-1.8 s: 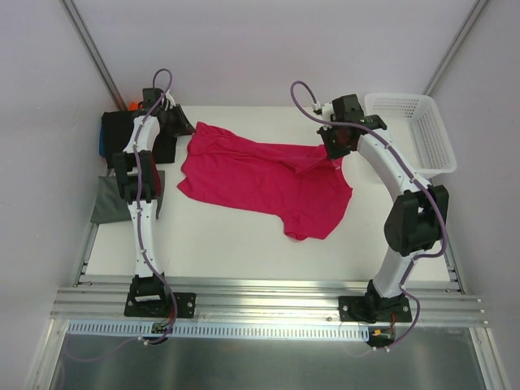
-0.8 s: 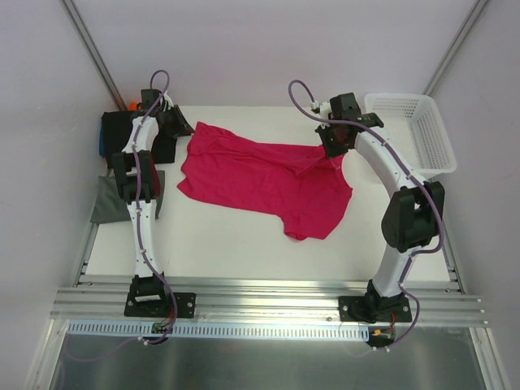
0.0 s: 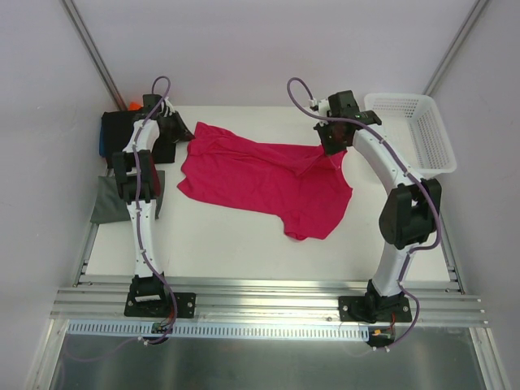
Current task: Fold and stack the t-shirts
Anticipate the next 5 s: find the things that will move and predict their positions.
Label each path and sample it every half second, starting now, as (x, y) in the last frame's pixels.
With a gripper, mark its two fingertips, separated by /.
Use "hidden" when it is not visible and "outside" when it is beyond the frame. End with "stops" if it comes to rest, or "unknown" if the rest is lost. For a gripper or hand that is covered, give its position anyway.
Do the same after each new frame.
red t-shirt: (269, 178) (269, 178) (269, 178) (268, 177) (268, 179) (268, 179) (291, 175) (322, 172) (322, 186) (305, 172) (305, 125)
robot's left gripper: (193, 138)/(194, 137) (192, 134)/(193, 133) (191, 131)/(192, 130) (187, 111)/(188, 111) (188, 126)/(189, 126) (187, 127)/(187, 127) (197, 94)/(198, 94) (187, 107)/(188, 107) (172, 127)/(172, 127) (177, 73)/(178, 74) (179, 66)/(179, 66)
robot's right gripper: (326, 154)/(326, 154) (325, 152)/(325, 152) (324, 152)/(324, 152) (329, 151)/(329, 151) (341, 168)/(341, 168) (340, 162)/(340, 162) (377, 99)/(377, 99) (446, 123)/(446, 123) (507, 154)/(507, 154) (453, 47)/(453, 47) (427, 70)/(427, 70)

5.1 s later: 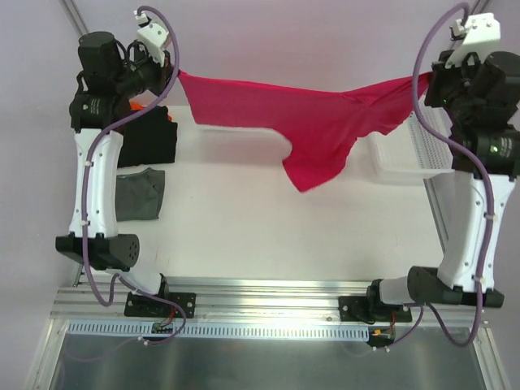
red t-shirt: (305, 119) (324, 159) (300, 181) (281, 180) (275, 182) (275, 185) stops
robot's left gripper: (178, 68)/(179, 69) (157, 80)/(158, 81) (165, 77)/(166, 77) (192, 105)/(193, 105) (199, 117)/(200, 117) (194, 121)/(194, 122) (193, 120)/(193, 121) (196, 125)/(197, 125) (205, 129)/(205, 130) stops
robot's right gripper: (433, 73)/(433, 73) (506, 120)/(506, 120) (491, 87)/(491, 87) (397, 104)/(397, 104) (345, 122)/(345, 122) (341, 140)/(341, 140) (347, 143)/(347, 143) (354, 142)/(354, 142) (354, 142)/(354, 142) (352, 159)/(352, 159) (351, 166)/(351, 166)

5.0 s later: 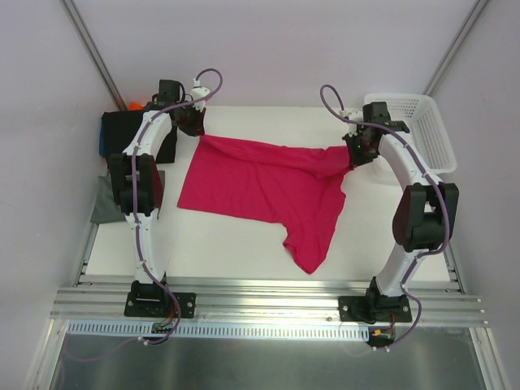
robot's left gripper: (204, 132)/(204, 133) (202, 137)/(203, 138) (200, 136)/(200, 137) (199, 135)/(199, 136) (198, 136)/(199, 136) (196, 140)/(198, 141) (186, 122)/(208, 128) (220, 139)/(238, 140) (211, 166)/(230, 164) (210, 178)/(229, 175) (211, 181)/(229, 178)
robot's right gripper: (351, 166)/(351, 166) (347, 169)/(347, 169) (346, 176)/(346, 176) (348, 169)/(348, 169) (350, 169)/(350, 169) (347, 181)/(347, 181) (336, 167)/(351, 163) (303, 176)/(314, 171) (305, 199)/(318, 198) (324, 183)/(337, 187) (324, 176)/(336, 181)

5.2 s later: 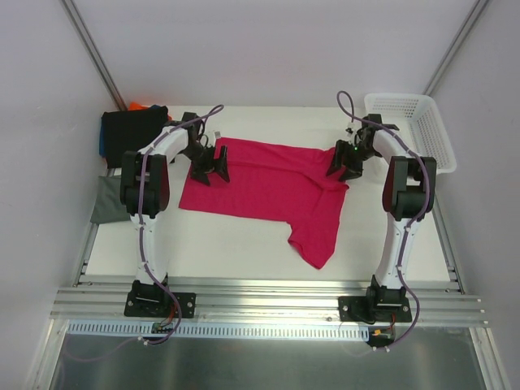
robot's left gripper: (210, 184)/(229, 181) (210, 186)/(229, 183) (208, 192)/(228, 190) (210, 175)/(229, 173) (195, 183)/(213, 183) (172, 190)/(190, 187) (174, 192)/(192, 189) (173, 192)/(191, 188) (174, 190)/(192, 186) (173, 190)/(190, 186) (171, 196)/(189, 192)
robot's right gripper: (328, 175)/(340, 180) (336, 174)/(348, 179) (337, 168)/(349, 172) (341, 180)/(355, 184) (324, 230)/(335, 232) (314, 258)/(325, 259) (316, 270)/(328, 271) (313, 264)/(323, 264) (319, 269)/(323, 269) (321, 264)/(321, 264) (319, 246)/(319, 246)

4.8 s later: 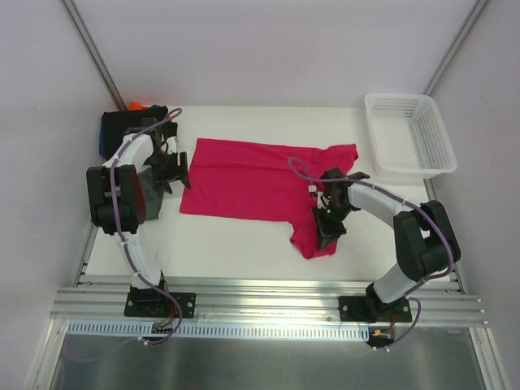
red t-shirt: (275, 188) (275, 187) (275, 187) (275, 186) (274, 185) (274, 183) (274, 177) (273, 173) stops
robot's left gripper: (172, 192)/(189, 188) (172, 202)/(188, 198) (177, 206)/(189, 203) (181, 211)/(187, 209) (185, 210)/(185, 209) (182, 200)/(183, 199) (181, 183)/(181, 183) (182, 171)/(183, 171) (188, 157)/(188, 157) (187, 158)/(188, 158) (180, 168)/(197, 164)
robot's right gripper: (318, 249)/(318, 249) (323, 245)/(323, 245) (327, 243)/(327, 243) (327, 241)/(327, 241) (333, 229)/(333, 229) (341, 216)/(341, 216) (349, 193)/(349, 193) (347, 173)/(347, 173) (343, 157)/(343, 157) stops

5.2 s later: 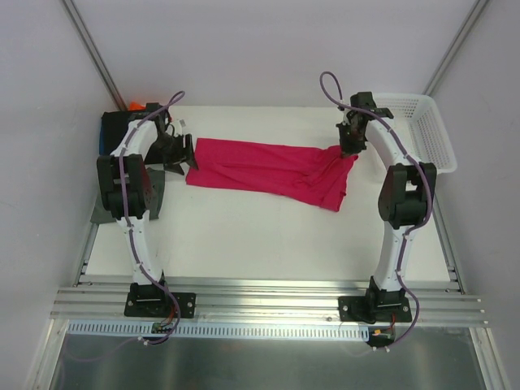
robot's left gripper: (185, 173)/(198, 169) (206, 173)/(217, 170) (209, 180)/(220, 177) (213, 183)/(225, 180) (207, 188)/(221, 188) (200, 190)/(215, 191) (196, 188)/(211, 190) (209, 159)/(224, 164) (213, 181)/(228, 184) stops
robot's right gripper: (343, 157)/(343, 157) (344, 162)/(344, 162) (351, 155)/(352, 155) (320, 145)/(341, 140) (299, 166)/(316, 169) (305, 157)/(320, 164) (306, 147)/(320, 154) (309, 155)/(325, 163) (308, 183)/(324, 193) (326, 193)/(343, 203) (330, 185)/(348, 194)

